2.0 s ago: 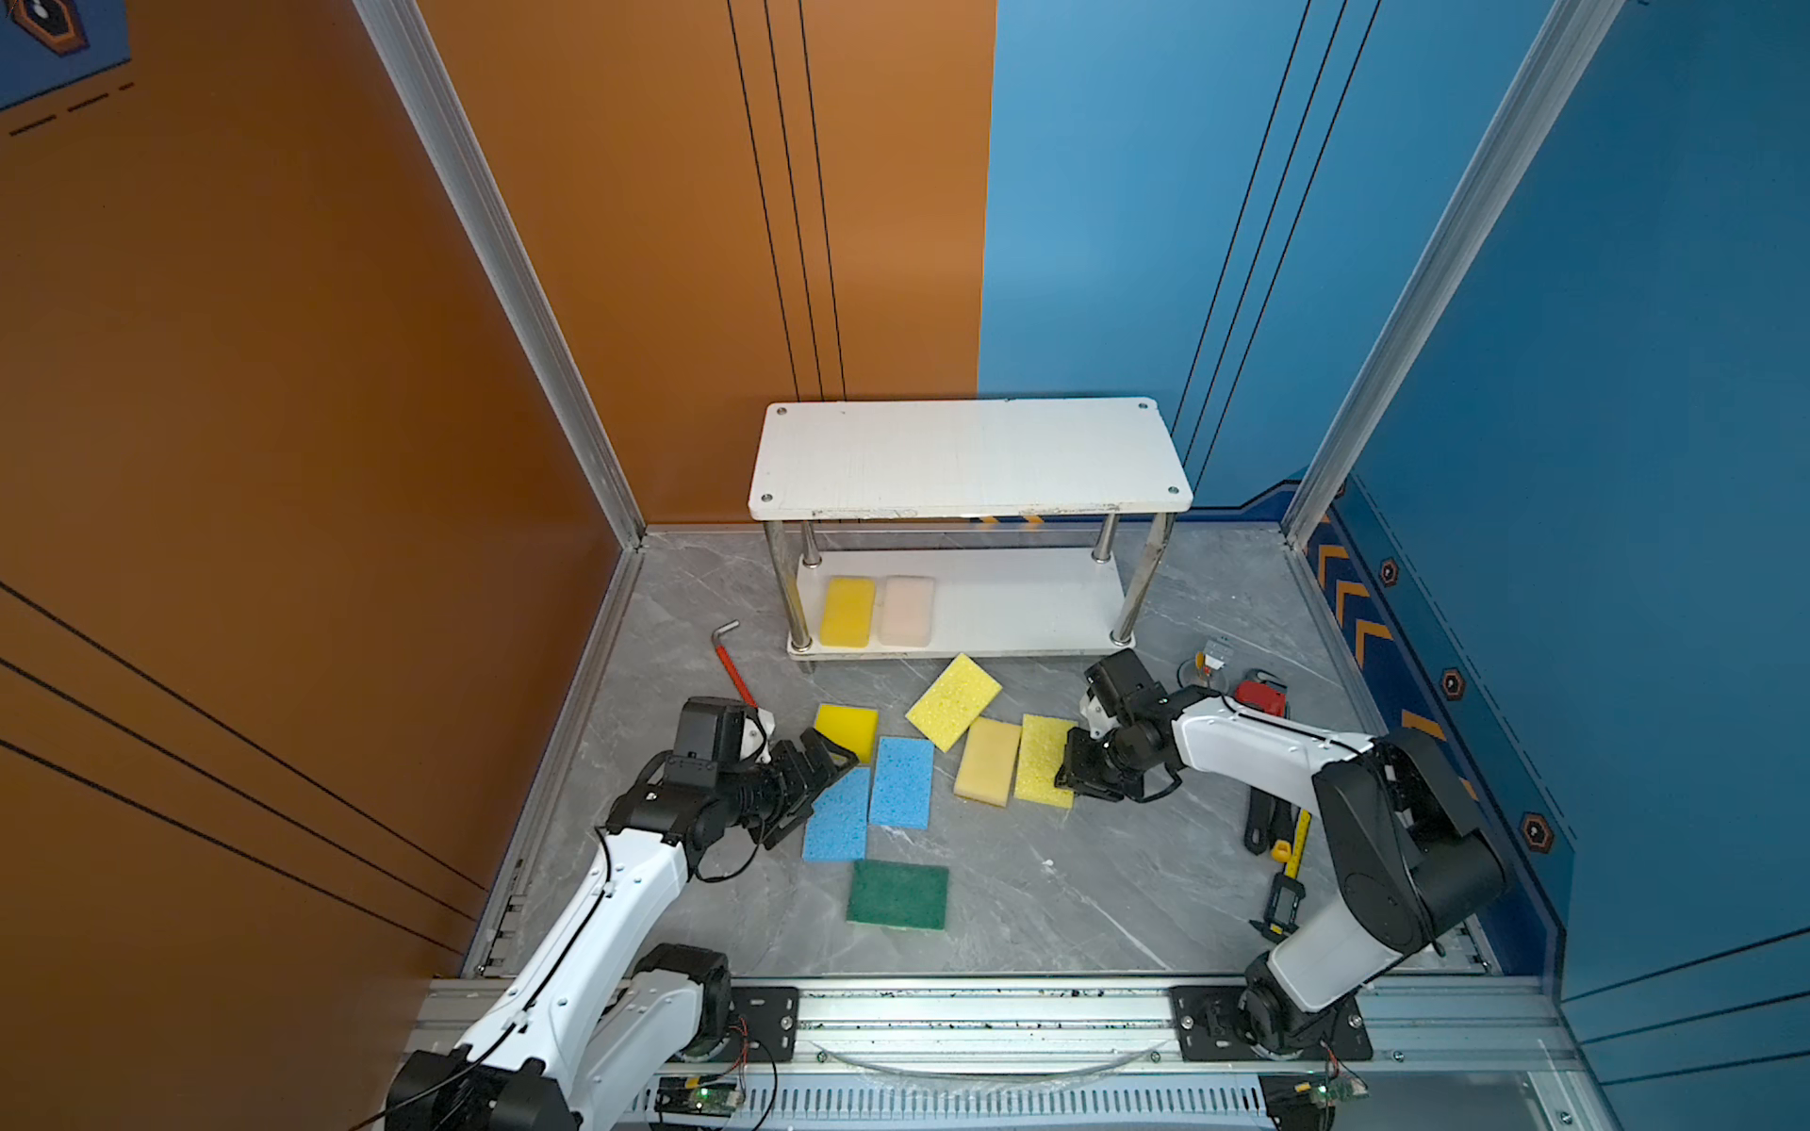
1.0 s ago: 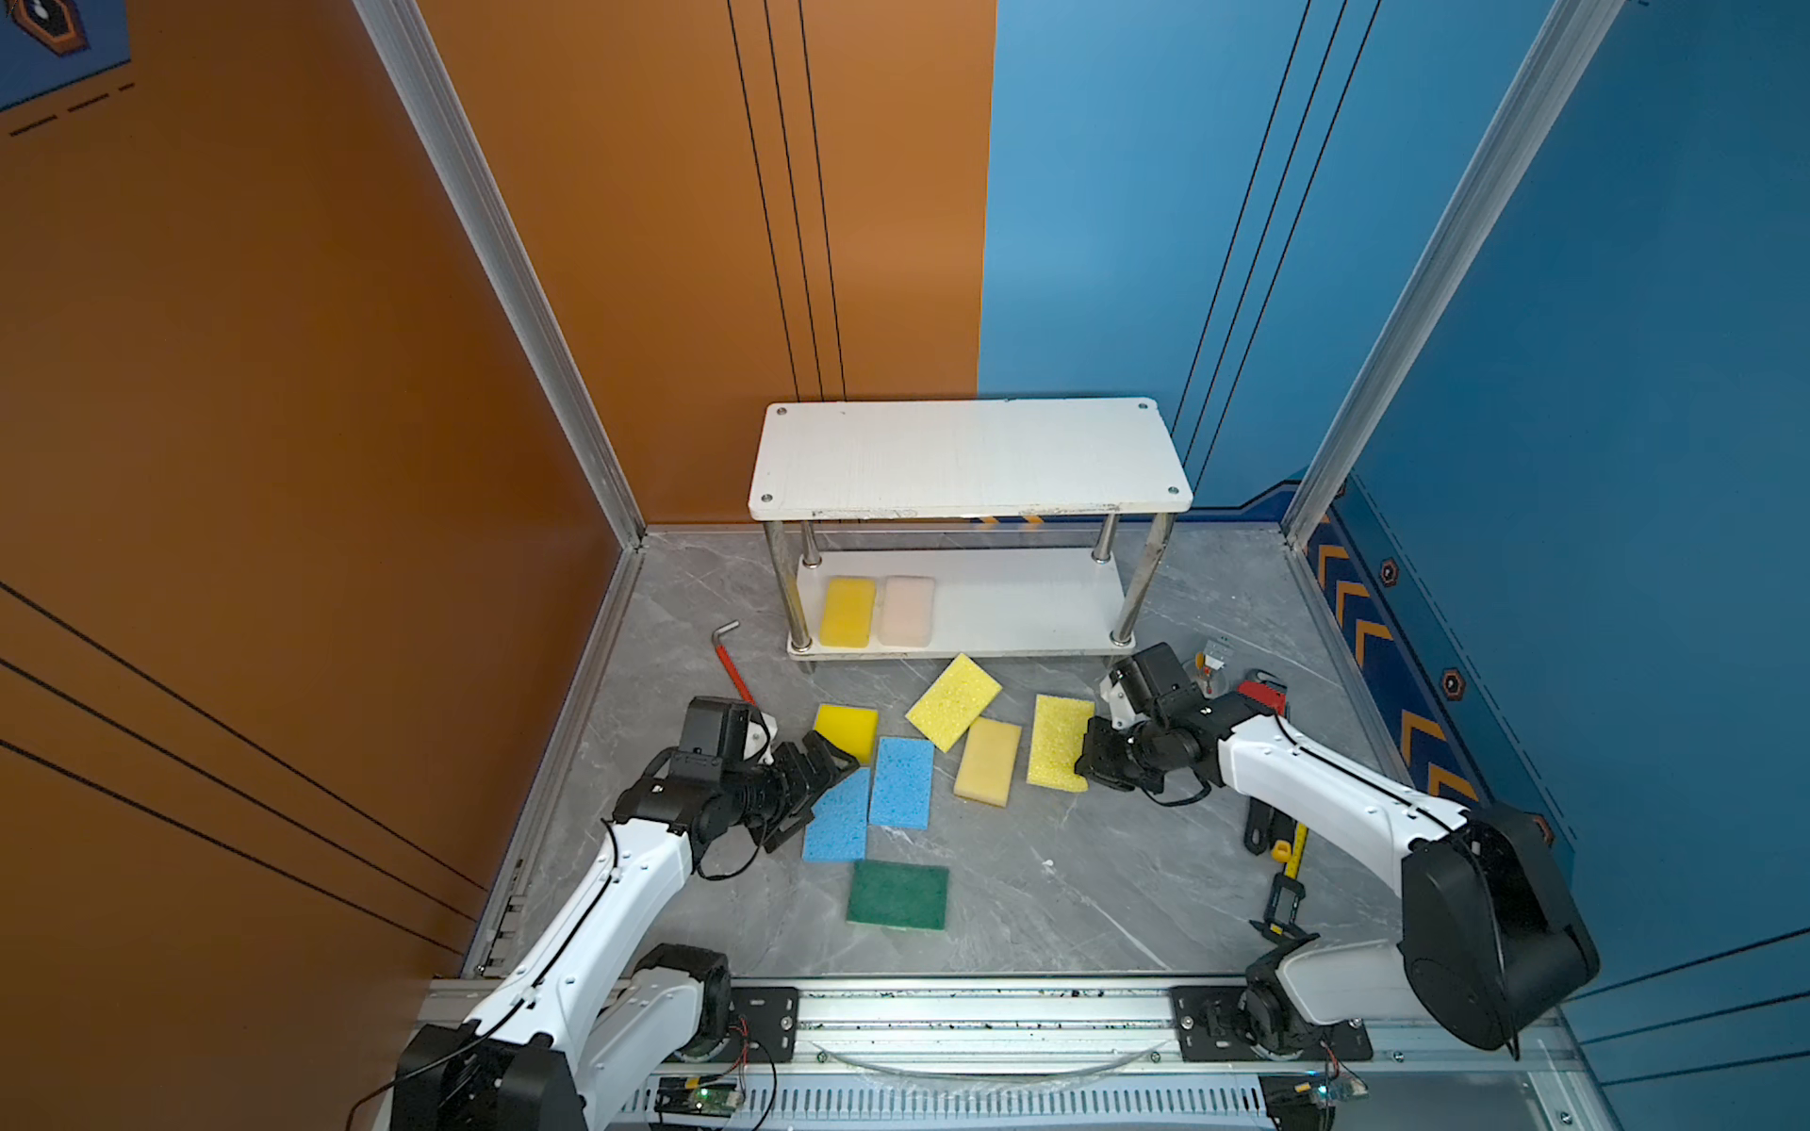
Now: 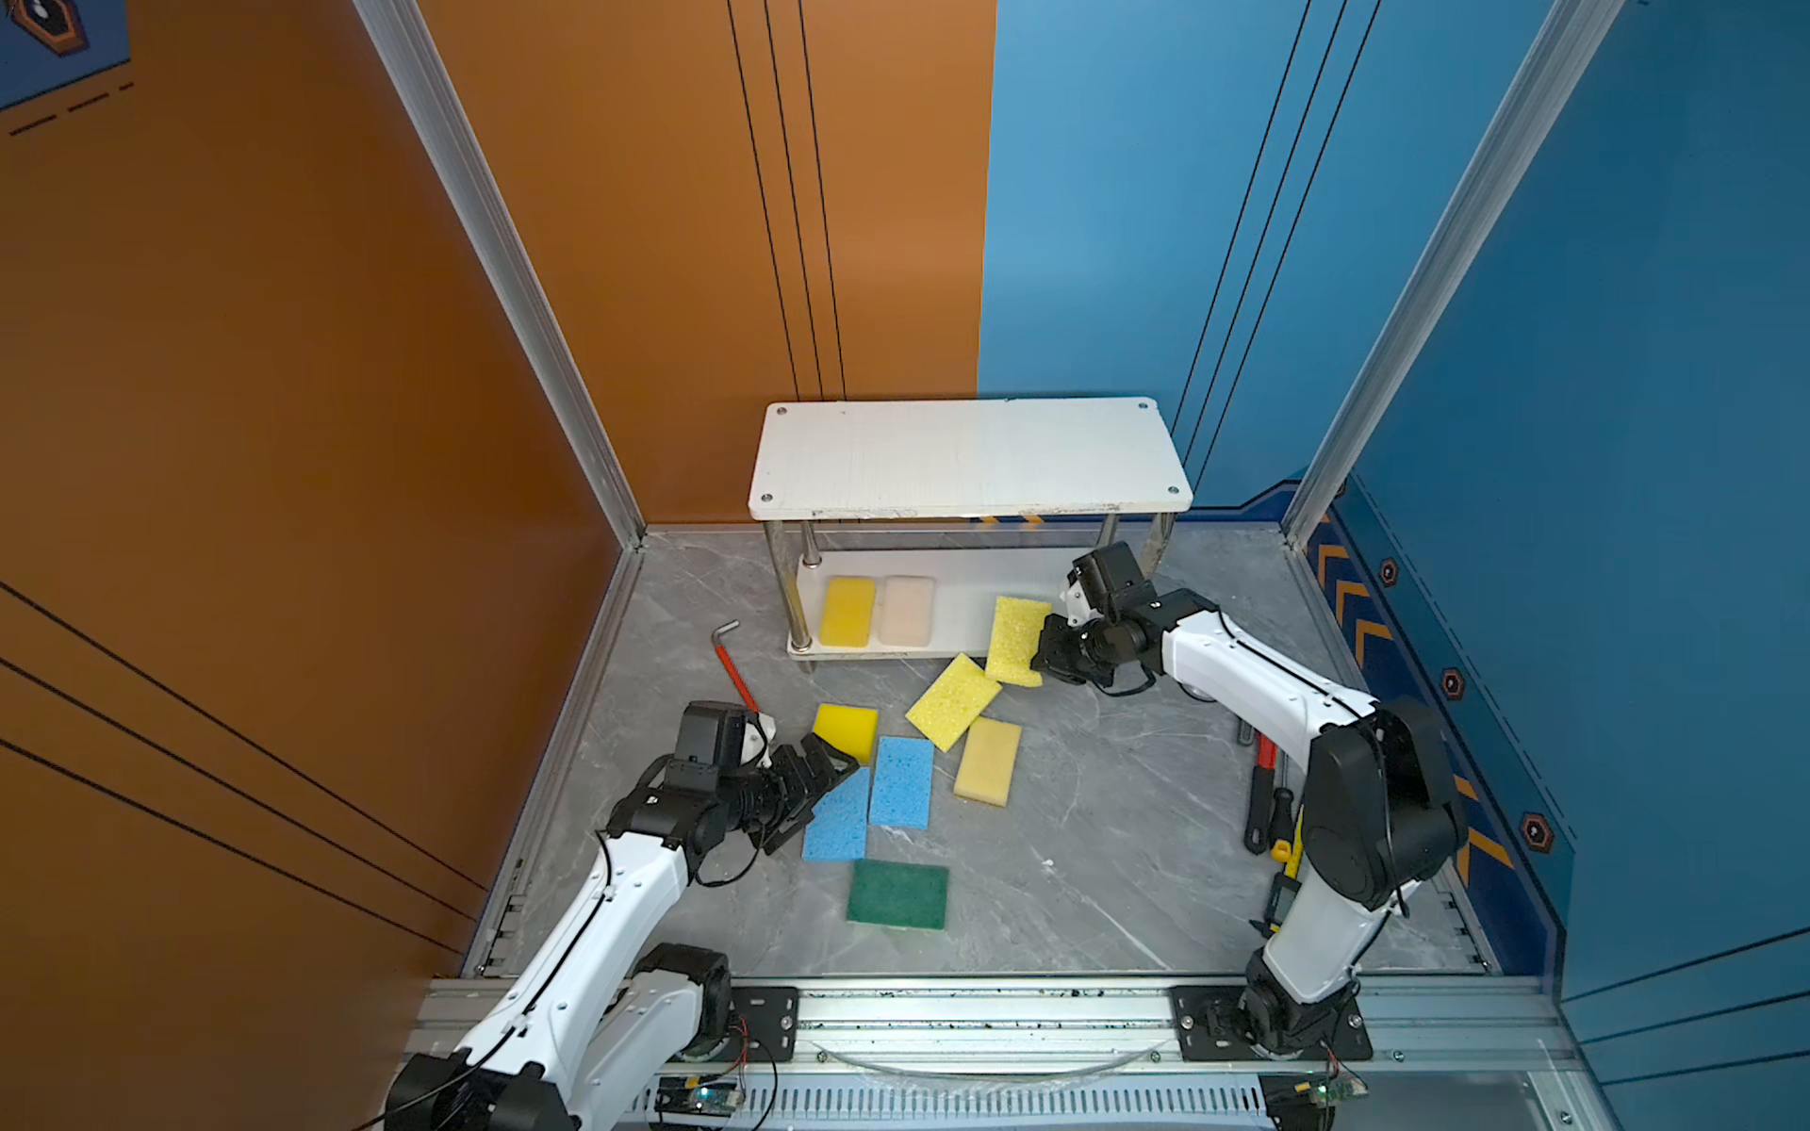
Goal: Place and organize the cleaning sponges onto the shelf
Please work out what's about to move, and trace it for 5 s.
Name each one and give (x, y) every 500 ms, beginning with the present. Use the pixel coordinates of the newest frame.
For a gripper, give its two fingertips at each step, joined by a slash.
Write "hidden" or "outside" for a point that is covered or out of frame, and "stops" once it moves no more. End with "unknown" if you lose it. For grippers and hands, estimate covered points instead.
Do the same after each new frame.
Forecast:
light yellow sponge: (1018, 639) (995, 628) (985, 621) (975, 616) stops
robot's right gripper: (1033, 665)/(1036, 666) (1013, 650)/(1015, 651) (1000, 640)/(1003, 641) (991, 631)/(993, 633) (980, 629)/(987, 632) (977, 628)/(991, 634) (977, 628)/(992, 635) (977, 628)/(1001, 637) (985, 637)/(1019, 650) (1001, 682)/(1043, 699) (990, 683)/(1028, 701)

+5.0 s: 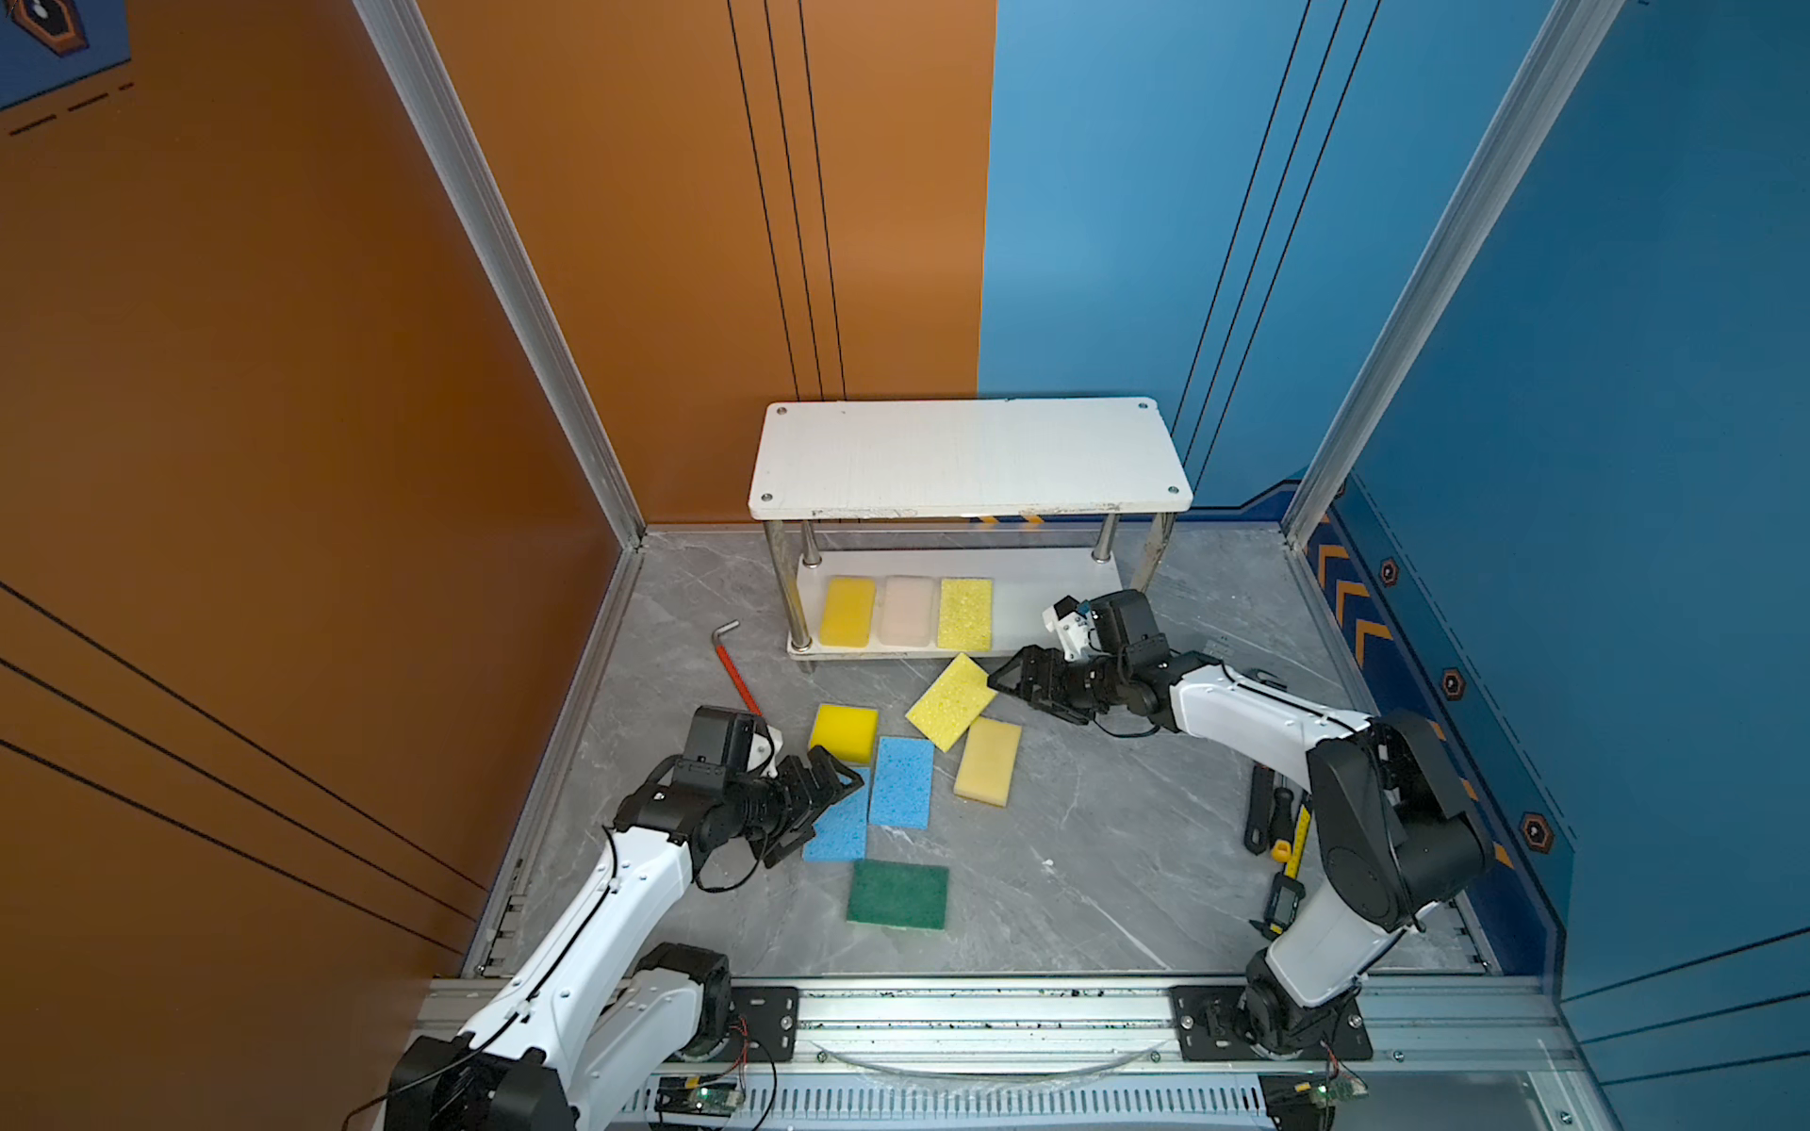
light yellow sponge: (953, 701) (953, 701) (953, 701) (953, 701) (955, 701) (959, 698) (976, 721) (993, 744) stops
robot's left gripper: (817, 824)/(860, 778) (817, 824)/(860, 778) (817, 825)/(859, 779) (811, 827)/(853, 779) (810, 831)/(853, 782) (811, 825)/(854, 778) (824, 795)/(863, 750) (901, 737)/(932, 703) (968, 726)/(989, 705) (982, 714)/(990, 705) (985, 710)/(986, 708)
robot's right gripper: (990, 683)/(1028, 701) (983, 685)/(1018, 702) (966, 684)/(998, 700) (962, 681)/(989, 696) (970, 684)/(982, 690) (977, 677)/(982, 680) (987, 694)/(990, 697) (1021, 717)/(1023, 720) (1015, 733)/(1017, 736) stops

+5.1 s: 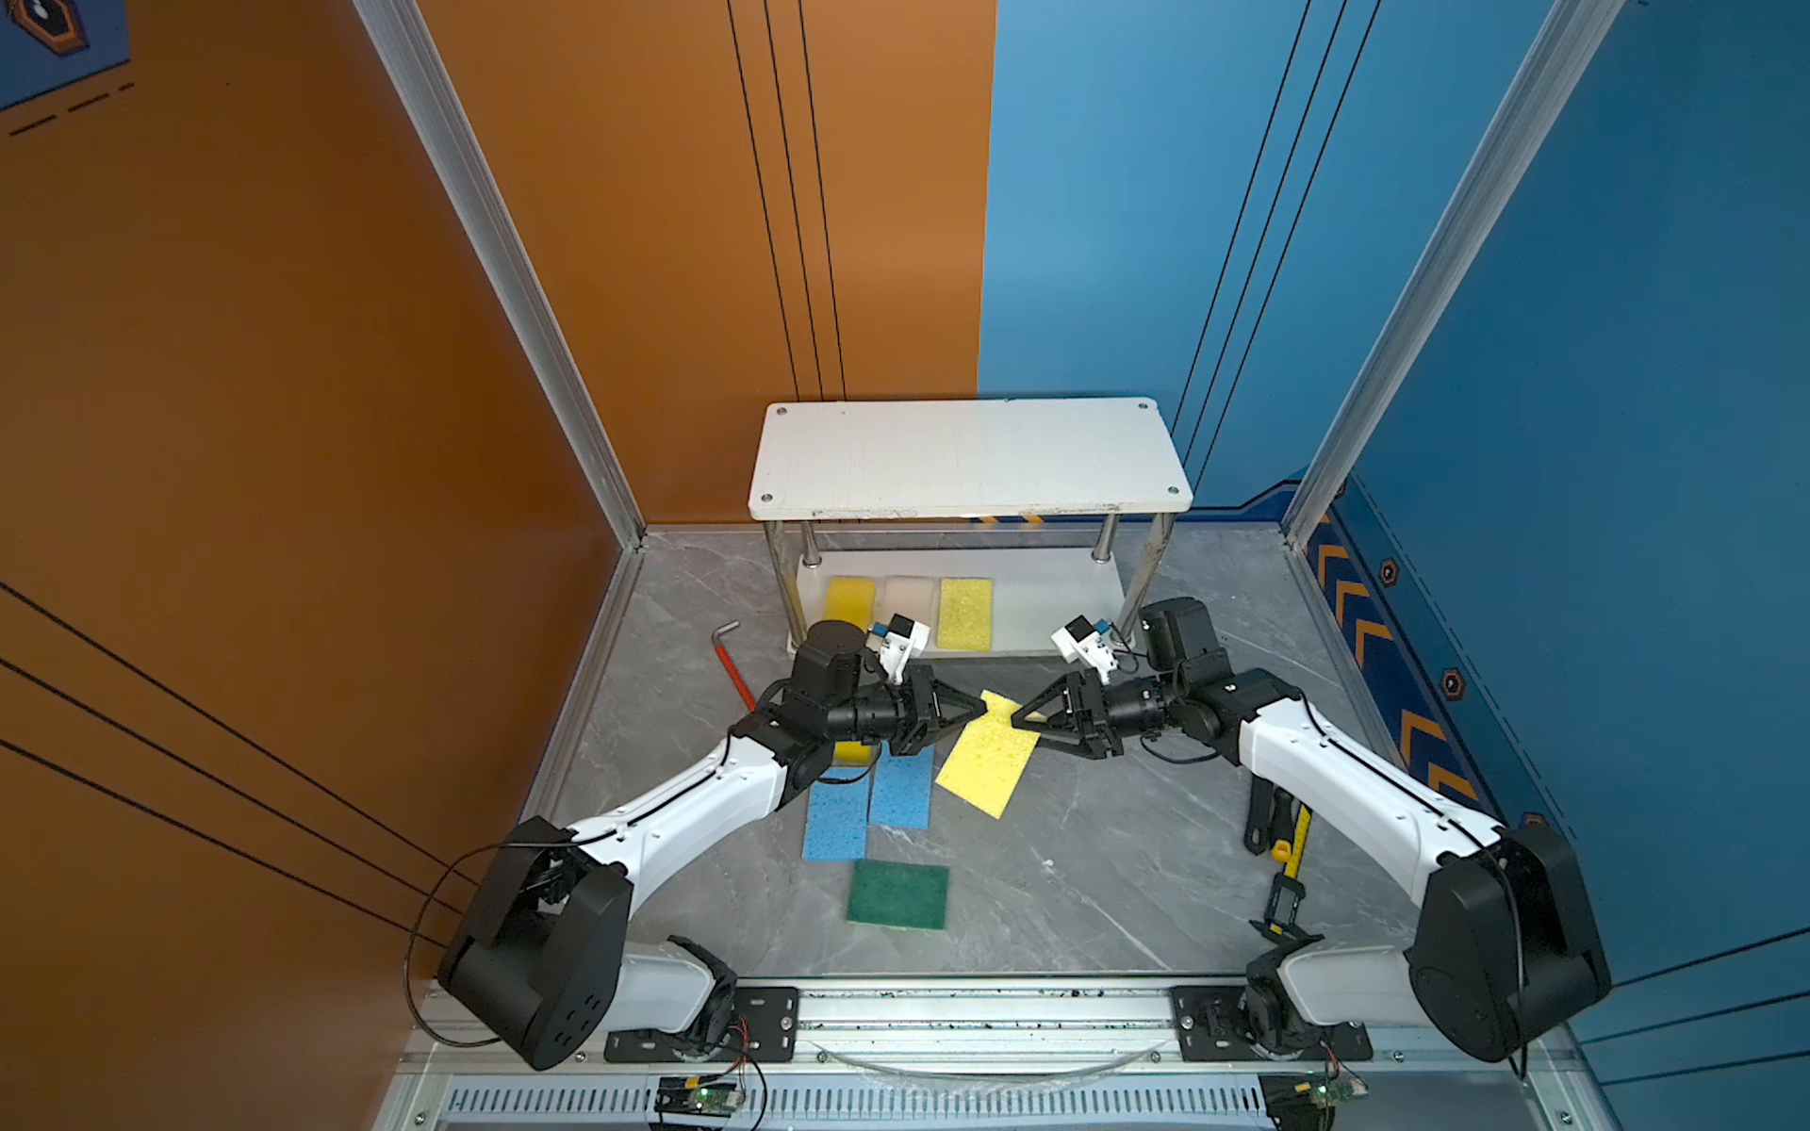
light yellow sponge: (990, 752) (992, 689) (988, 654) (982, 656) (985, 656) (986, 656) (993, 650) (1018, 625) stops
robot's left gripper: (984, 705)/(985, 704) (966, 645)/(967, 644) (953, 626)/(954, 625) (950, 625)/(951, 624) (950, 628)/(950, 626) (950, 627)/(951, 625) (945, 654)/(949, 627) (862, 704)/(882, 664) (801, 750)/(823, 705) (792, 752)/(811, 706) (783, 763)/(800, 714)
robot's right gripper: (1013, 722)/(1026, 737) (1057, 675)/(1064, 703) (1026, 676)/(1030, 700) (1013, 685)/(1021, 708) (1012, 669)/(1017, 689) (1004, 677)/(1006, 687) (1012, 677)/(1013, 682) (1030, 647)/(1032, 653) stops

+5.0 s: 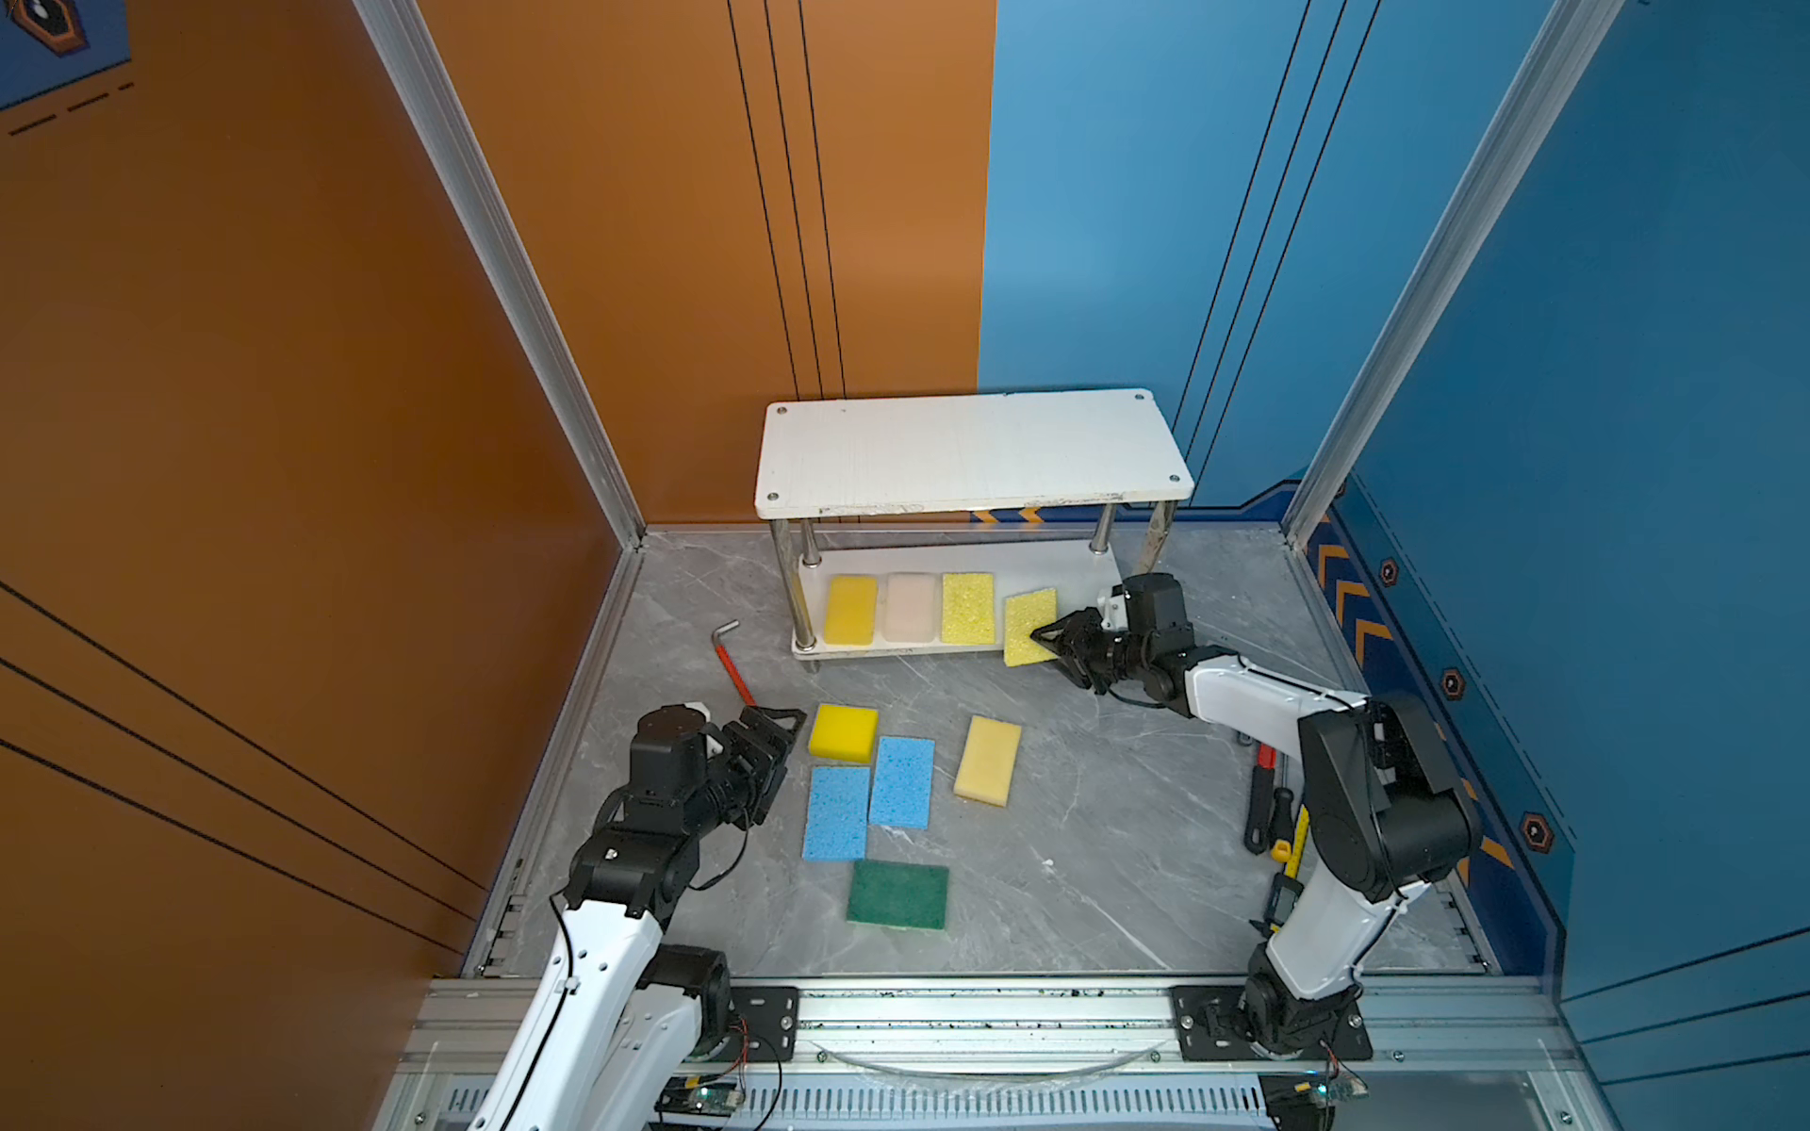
robot's right gripper: (1034, 635)/(1045, 654) (1032, 623)/(1049, 655) (1022, 613)/(1044, 656) (1033, 620)/(1054, 664) (1041, 671)/(1057, 686) (1029, 692)/(1030, 693) (1037, 686)/(1038, 686) (1033, 667)/(1034, 668) (1038, 652)/(1039, 653) (1038, 652)/(1039, 653) (1046, 682)/(1053, 684)

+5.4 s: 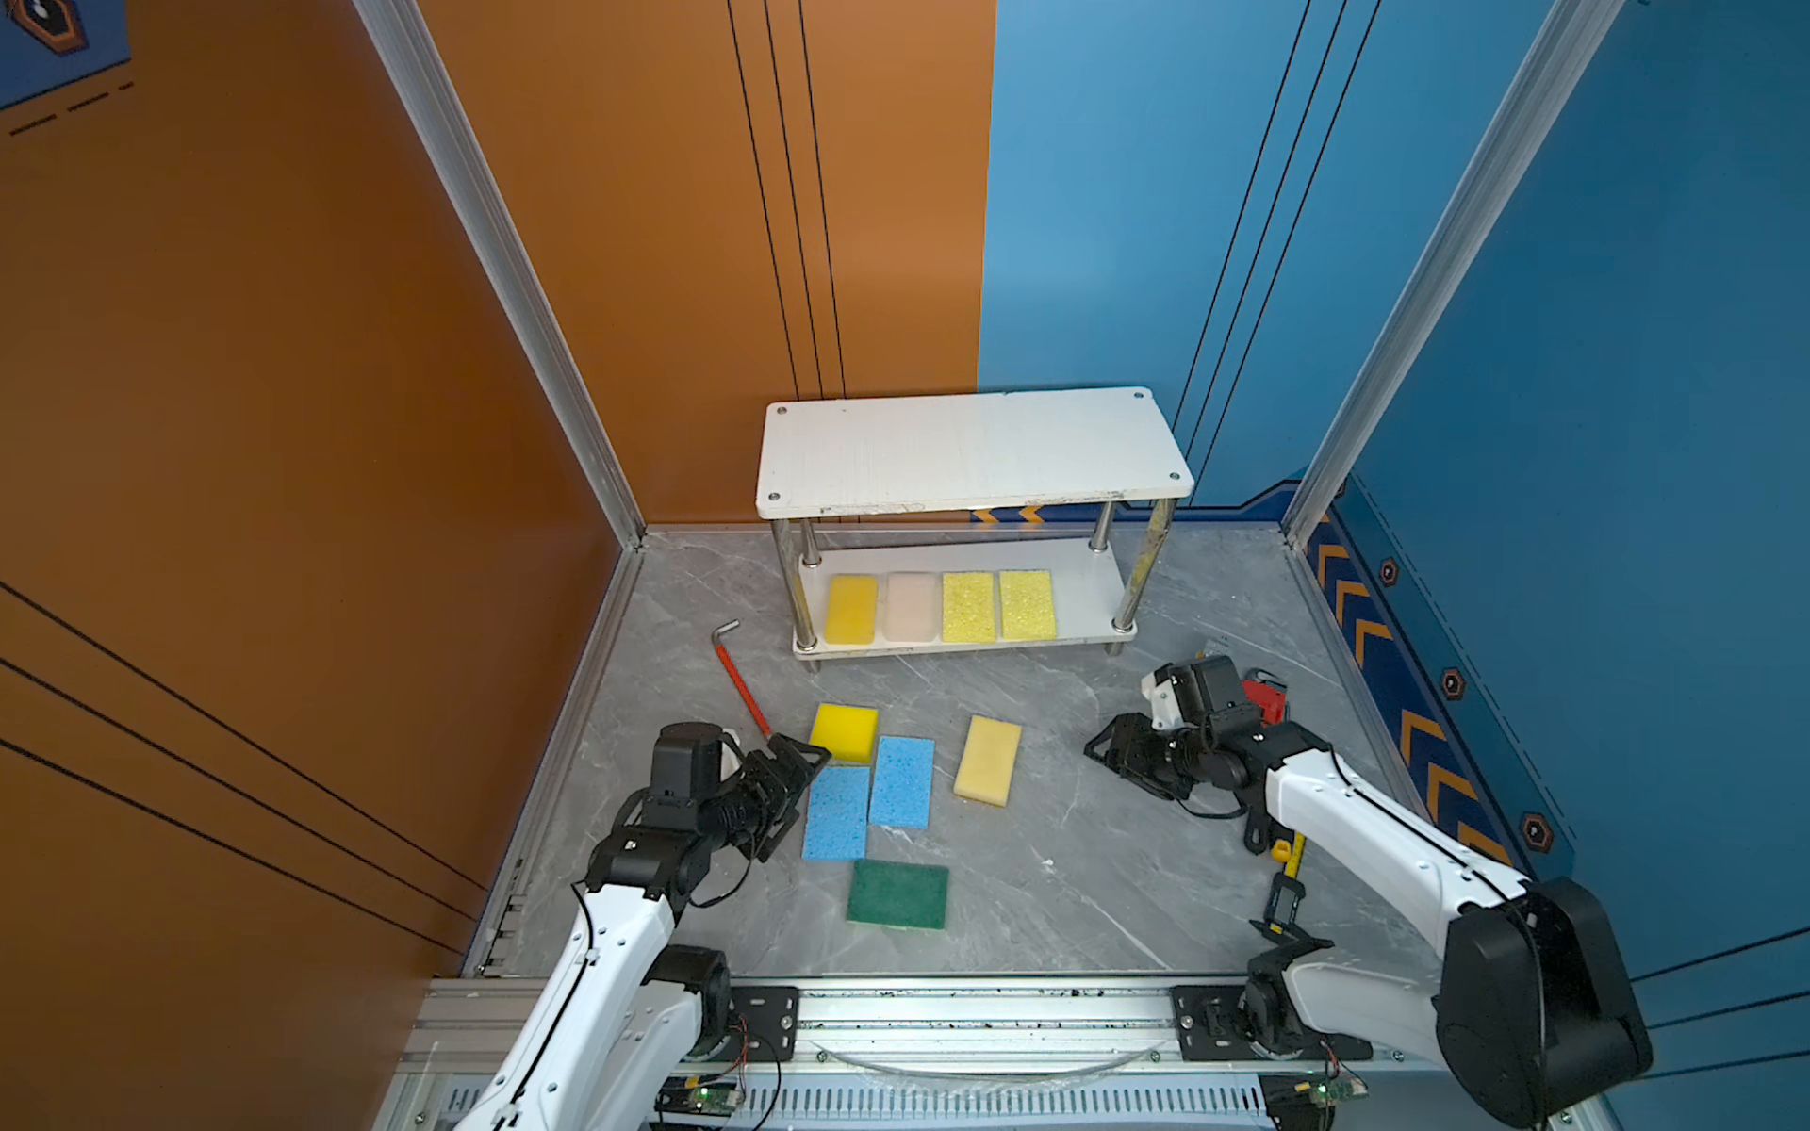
pale orange-yellow sponge: (987, 761) (987, 761) (987, 761) (987, 761) (997, 763) (1003, 763) (1009, 760) (1032, 749) (1066, 766) stops
robot's left gripper: (797, 807)/(826, 753) (868, 794)/(911, 752) (923, 746)/(968, 719) (953, 742)/(998, 721) (974, 752)/(1016, 729) (982, 755)/(1024, 731) (985, 753)/(1027, 729) (956, 739)/(999, 713) (887, 770)/(936, 744) (847, 825)/(896, 793) (778, 787)/(835, 755)
robot's right gripper: (1085, 751)/(1115, 769) (1057, 771)/(1084, 797) (1030, 776)/(1053, 799) (1019, 766)/(1040, 787) (1009, 764)/(1027, 782) (1019, 770)/(1028, 778) (1029, 773)/(1030, 774) (1053, 765)/(1054, 766) (1087, 782)/(1088, 782) stops

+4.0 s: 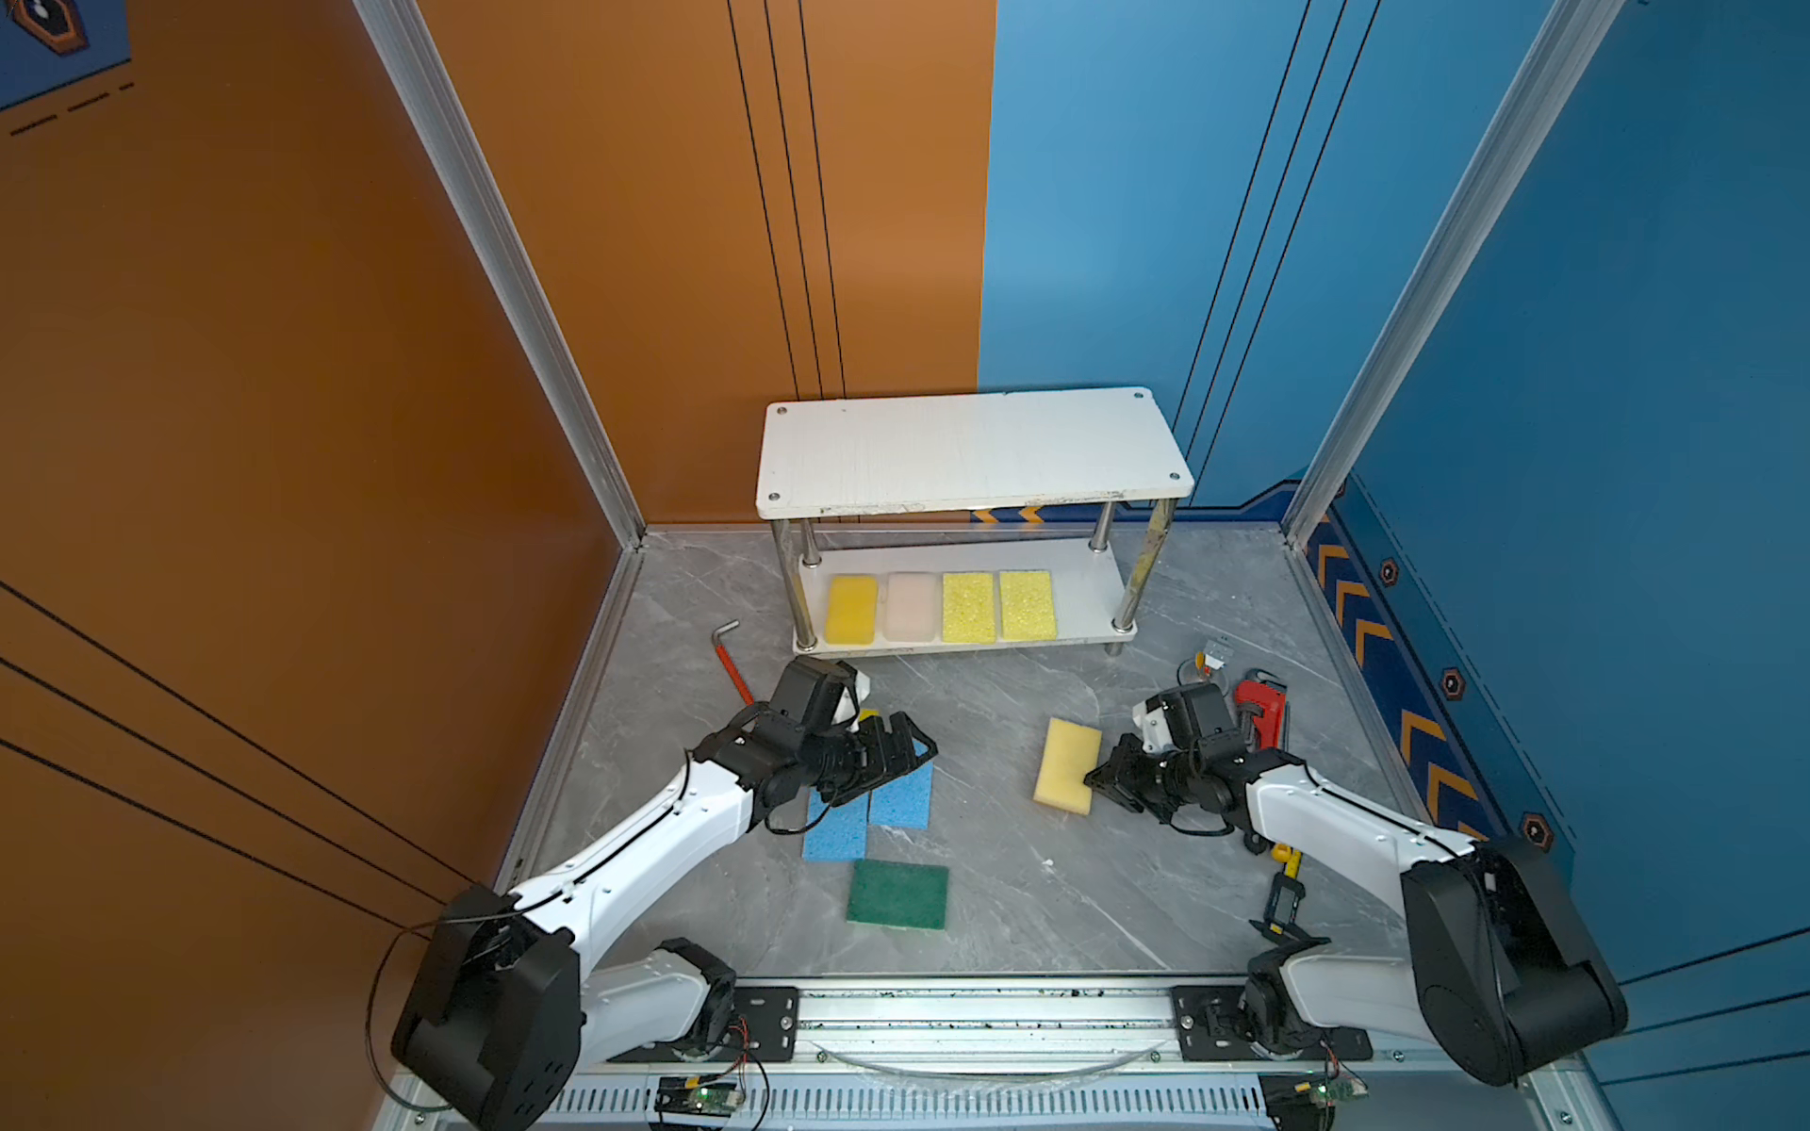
pale orange-yellow sponge: (1066, 766) (1071, 765) (1075, 764) (1085, 754) (1111, 704) (1119, 688) (1122, 689) (1121, 670) (1113, 657) (1100, 655) (1064, 666)
robot's left gripper: (887, 770)/(935, 744) (847, 825)/(896, 793) (778, 787)/(835, 755) (745, 769)/(806, 736) (784, 747)/(841, 717) (878, 717)/(934, 696) (915, 681)/(968, 660) (960, 658)/(1013, 642) (981, 663)/(1031, 648) (995, 659)/(1044, 644) (1005, 659)/(1053, 645)
robot's right gripper: (1087, 782)/(1088, 782) (1091, 789)/(1092, 790) (1095, 788)/(1096, 789) (1106, 772)/(1107, 773) (1134, 717)/(1135, 718) (1140, 707)/(1141, 708) (1143, 706)/(1144, 707) (1151, 674)/(1152, 674) (1133, 676)/(1133, 676) (1124, 671)/(1124, 671) (1086, 678)/(1086, 678)

